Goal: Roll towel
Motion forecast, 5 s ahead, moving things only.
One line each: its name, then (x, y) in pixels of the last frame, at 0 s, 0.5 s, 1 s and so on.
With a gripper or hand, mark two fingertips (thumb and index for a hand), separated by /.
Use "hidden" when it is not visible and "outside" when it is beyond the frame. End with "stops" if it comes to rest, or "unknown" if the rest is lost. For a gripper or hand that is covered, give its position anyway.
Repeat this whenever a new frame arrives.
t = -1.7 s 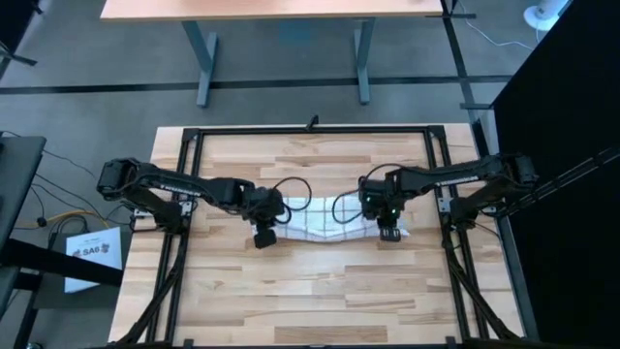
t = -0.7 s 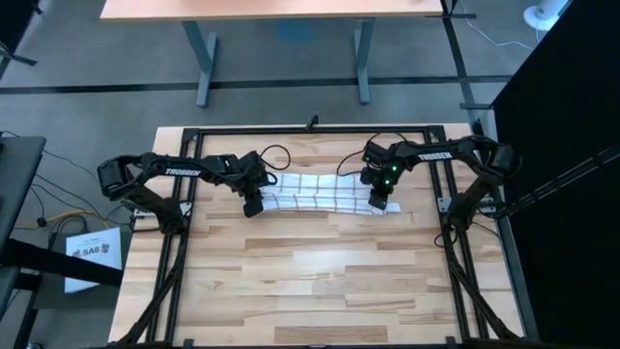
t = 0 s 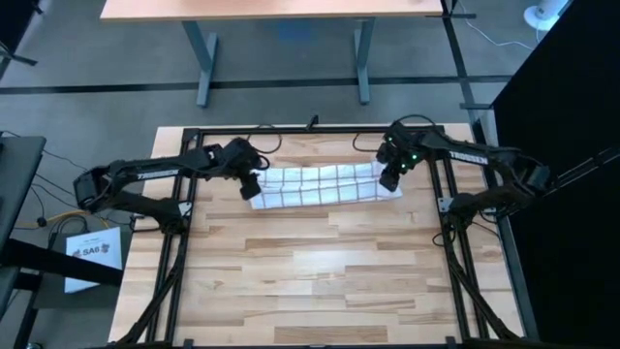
white checked towel: (325, 185) (325, 185) (325, 185) (325, 185) (326, 185) (325, 185) (325, 184) (325, 184) (327, 212) (327, 206) (327, 200)
left gripper: (255, 184)/(266, 165) (260, 205)/(263, 181) (266, 215)/(263, 188) (270, 210)/(265, 183) (269, 211)/(266, 184) (269, 212)/(267, 184) (271, 209)/(268, 183) (273, 207)/(270, 188) (268, 212)/(268, 208) (268, 197)/(269, 193) (268, 181)/(270, 178)
right gripper: (385, 180)/(372, 164) (381, 191)/(374, 169) (378, 197)/(375, 172) (378, 197)/(374, 172) (378, 196)/(375, 172) (375, 195)/(372, 176) (373, 194)/(370, 180) (373, 192)/(371, 185) (376, 215)/(375, 211) (375, 208)/(374, 204) (374, 200)/(372, 197)

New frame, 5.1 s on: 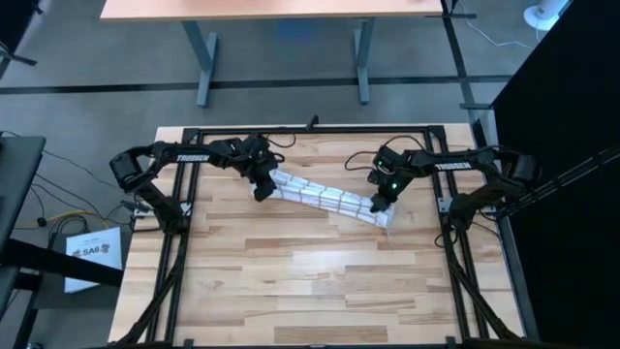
white checked towel: (326, 199) (326, 196) (326, 194) (326, 192) (328, 193) (329, 194) (330, 199) (330, 194) (330, 193) (330, 194) (329, 186)
left gripper: (268, 178)/(270, 175) (266, 183)/(271, 173) (264, 187)/(272, 171) (261, 190)/(271, 169) (263, 190)/(269, 175) (267, 190)/(269, 182) (273, 192)/(274, 189) (270, 177)/(272, 174) (269, 174)/(271, 171) (267, 173)/(269, 170) (266, 164)/(269, 162)
right gripper: (374, 199)/(372, 196) (377, 200)/(374, 193) (381, 202)/(377, 190) (384, 204)/(379, 189) (384, 205)/(380, 194) (384, 206)/(381, 199) (384, 207)/(382, 202) (384, 206)/(382, 202) (382, 207)/(380, 203) (383, 204)/(381, 200) (384, 194)/(382, 190)

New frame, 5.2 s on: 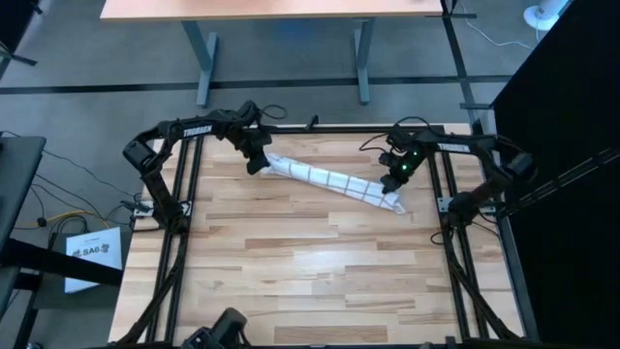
white checked towel: (329, 180) (328, 174) (335, 172) (335, 172) (335, 171) (336, 170) (336, 169) (337, 169) stops
left gripper: (266, 159)/(269, 156) (263, 152)/(268, 147) (265, 149)/(281, 135) (275, 160)/(291, 144) (277, 160)/(291, 145) (279, 157)/(288, 145) (280, 153)/(286, 146) (282, 152)/(286, 147) (283, 152)/(287, 147) (285, 151)/(289, 147) (289, 148)/(292, 145)
right gripper: (385, 188)/(382, 185) (382, 183)/(379, 180) (387, 181)/(375, 169) (380, 184)/(368, 170) (375, 184)/(367, 172) (374, 183)/(368, 174) stops

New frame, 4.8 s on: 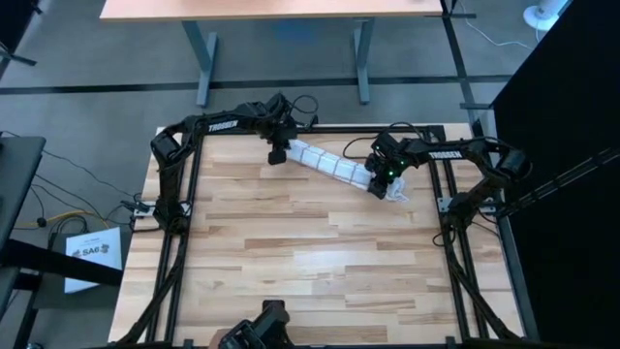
left gripper: (288, 148)/(291, 145) (292, 146)/(294, 143) (293, 141)/(296, 138) (295, 135)/(298, 132) (292, 133)/(295, 129) (288, 134)/(295, 127) (289, 135)/(300, 127) (292, 141)/(306, 131) (289, 141)/(300, 134) (285, 141)/(293, 136) (282, 150)/(287, 147)
hand on the left: outside (268, 332)/(263, 312) (269, 322)/(261, 300) (270, 312)/(260, 288) (266, 313)/(258, 290) (259, 316)/(254, 294) (263, 316)/(259, 295) (277, 319)/(272, 298) (270, 322)/(268, 300) (261, 324)/(261, 300) (259, 328)/(259, 304)

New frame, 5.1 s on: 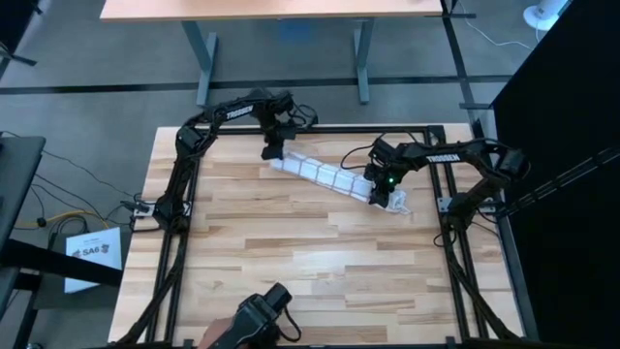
white checked towel: (337, 180) (337, 179) (336, 179) (336, 178) (336, 178) (334, 181) (330, 190) stops
left gripper: (281, 152)/(286, 149) (283, 152)/(290, 147) (284, 149)/(297, 139) (285, 149)/(298, 140) (286, 153)/(296, 147) (284, 160)/(291, 156) (281, 177)/(287, 174) (273, 183)/(279, 179) (260, 186)/(268, 179) (252, 182)/(266, 172) (250, 184)/(265, 173)
hand on the left: (260, 329)/(259, 305) (263, 328)/(262, 303) (270, 328)/(268, 305) (272, 330)/(269, 307) (270, 333)/(267, 309) outside outside outside outside outside outside

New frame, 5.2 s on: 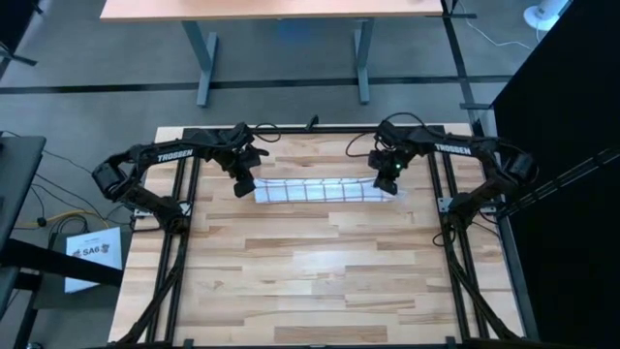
left gripper: (250, 184)/(264, 174) (252, 183)/(266, 173) (257, 191)/(270, 175) (265, 194)/(272, 181) (266, 193)/(271, 184) (266, 192)/(270, 185) (266, 192)/(270, 185) (266, 190)/(270, 184) (267, 187)/(271, 181) stops
right gripper: (385, 184)/(371, 174) (387, 184)/(374, 173) (387, 184)/(375, 173) (388, 185)/(377, 175) (387, 183)/(380, 176) (386, 180)/(382, 176) (382, 174)/(379, 170) (379, 170)/(376, 166) (377, 168)/(375, 164) (374, 174)/(371, 170) (373, 174)/(370, 171)

